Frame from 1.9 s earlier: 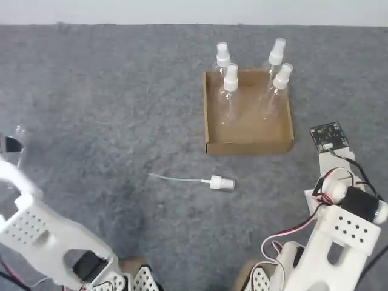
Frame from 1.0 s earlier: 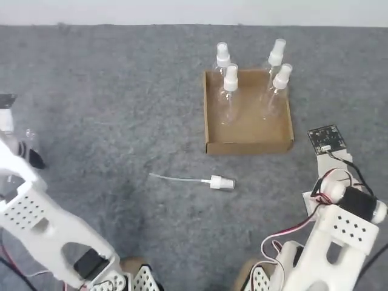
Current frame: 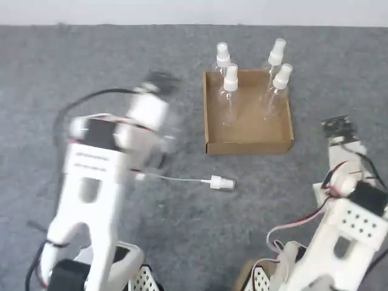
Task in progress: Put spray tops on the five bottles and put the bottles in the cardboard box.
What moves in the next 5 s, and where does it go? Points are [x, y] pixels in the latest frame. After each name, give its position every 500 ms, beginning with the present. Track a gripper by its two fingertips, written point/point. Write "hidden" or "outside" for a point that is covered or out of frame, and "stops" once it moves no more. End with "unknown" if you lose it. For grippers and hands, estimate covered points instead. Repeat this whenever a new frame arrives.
clear plastic bottle: [162, 144] hidden hidden hidden [324, 205] [323, 206] [323, 207] [321, 209] stops
left gripper: [142, 156]/[164, 164] [251, 161]/[267, 176] [304, 166]/[317, 184] [303, 166]/[319, 186] [275, 161]/[295, 183] [225, 162]/[245, 182] [176, 162]/[195, 181] [200, 170]/[218, 195] [213, 174]/[227, 199] [212, 171]/[223, 193] [217, 165]/[227, 189]
right gripper: [327, 188]/[338, 189] outside outside outside outside outside [312, 187]/[343, 205] [314, 192]/[339, 209] [317, 196]/[336, 213] stops

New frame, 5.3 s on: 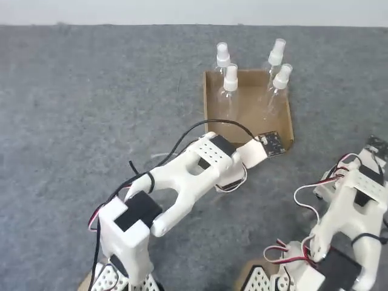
white spray top with tube: [199, 160] hidden hidden hidden [197, 159] [197, 163] [198, 174] [199, 184] [199, 184] [199, 184] [192, 183]
left gripper: [219, 159]/[230, 184] [216, 157]/[227, 180] [213, 156]/[222, 177] [209, 156]/[218, 177] [189, 153]/[198, 168] [177, 155]/[186, 165] [183, 161]/[192, 171] [193, 165]/[203, 177] [204, 167]/[214, 180] [216, 169]/[225, 184] [210, 168]/[219, 178]

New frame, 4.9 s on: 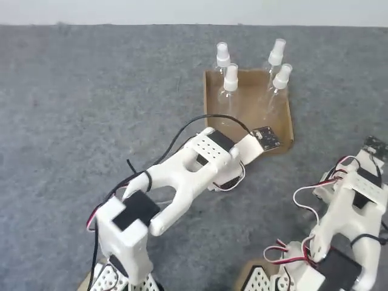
clear plastic bottle: [320, 210] hidden hidden hidden hidden hidden hidden [321, 145] [251, 159] [197, 169] [192, 168]
white spray top with tube: [199, 187] [167, 165] [162, 184] [161, 186] [162, 186] [162, 187] [162, 187] [148, 168] [131, 129] [126, 103] [136, 98]
left gripper: [218, 173]/[226, 185] [175, 144]/[189, 152] [166, 153]/[181, 157] [166, 155]/[181, 159] [166, 156]/[181, 161] [166, 157]/[181, 161] [166, 156]/[181, 161] [146, 135]/[163, 137] [121, 97]/[138, 97] [108, 72]/[126, 69] [115, 67]/[133, 62]
right gripper: [319, 198]/[335, 214] [323, 192]/[344, 199] [335, 185]/[358, 185] [335, 181]/[356, 175] [334, 175]/[355, 168] [335, 174]/[356, 165] [338, 174]/[359, 166] [314, 159]/[338, 151] [239, 168]/[262, 153] [184, 176]/[207, 156] [177, 173]/[200, 152]

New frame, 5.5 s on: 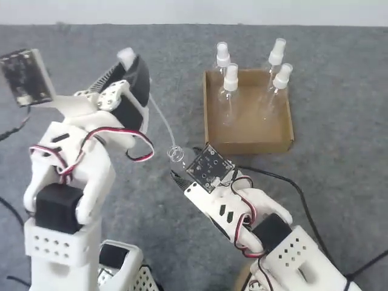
clear plastic bottle: [188, 167] [188, 167] [187, 166] [186, 165] [186, 165] [186, 165] [187, 166] [190, 150] [185, 124] [182, 136] [211, 131]
white spray top with tube: [147, 94] [160, 117] [170, 135] [171, 138] [174, 140] [175, 145] [177, 148] [180, 129] [173, 100] [171, 113] [206, 112]
left gripper: [122, 61]/[139, 55] [141, 92]/[158, 89] [155, 118]/[173, 118] [156, 120]/[173, 121] [148, 112]/[170, 114] [132, 105]/[159, 107] [124, 112]/[147, 113] [121, 126]/[151, 130] [150, 144]/[188, 160] [155, 145]/[193, 168] [154, 145]/[194, 164]
right gripper: [170, 170]/[194, 147] [169, 171]/[193, 148] [168, 171]/[192, 148] [167, 169]/[191, 146] [166, 166]/[189, 143] [166, 162]/[190, 143] [167, 164]/[191, 146] [170, 148]/[197, 131] [164, 121]/[192, 105] [161, 135]/[190, 118] [188, 129]/[219, 116]

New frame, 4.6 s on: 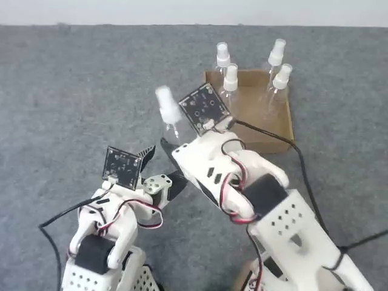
clear plastic bottle: [182, 139] [218, 129] [251, 109] [252, 103] [248, 113] [248, 117] [248, 118] hidden hidden [255, 125] [255, 125]
white spray top with tube: [172, 116] [214, 110] [255, 88] [256, 82] [252, 92] [251, 96] [250, 97] hidden hidden [259, 108] [259, 108]
left gripper: [155, 145]/[193, 169] [154, 145]/[195, 162] [154, 145]/[192, 160] [154, 146]/[171, 151] [154, 145]/[166, 148] [155, 144]/[166, 147] [155, 145]/[166, 148] [155, 145]/[166, 148] [155, 145]/[166, 148] [155, 145]/[166, 148] [151, 145]/[162, 147]
right gripper: [162, 138]/[191, 121] [195, 127]/[226, 115] [234, 100]/[264, 95] [239, 96]/[265, 93] [235, 106]/[261, 102] [234, 109]/[260, 106] [234, 111]/[265, 107] [238, 112]/[272, 107] [242, 109]/[276, 106] [246, 107]/[280, 104] [253, 138]/[285, 135]

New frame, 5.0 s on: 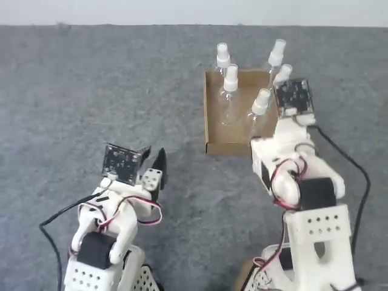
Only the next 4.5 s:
left gripper: [151, 145]/[162, 147] [115, 151]/[126, 151] [96, 160]/[105, 159] [99, 169]/[107, 168] [98, 171]/[106, 171] stops
right gripper: [253, 138]/[285, 135] [268, 163]/[290, 160] [274, 184]/[289, 181] [271, 193]/[282, 189] stops

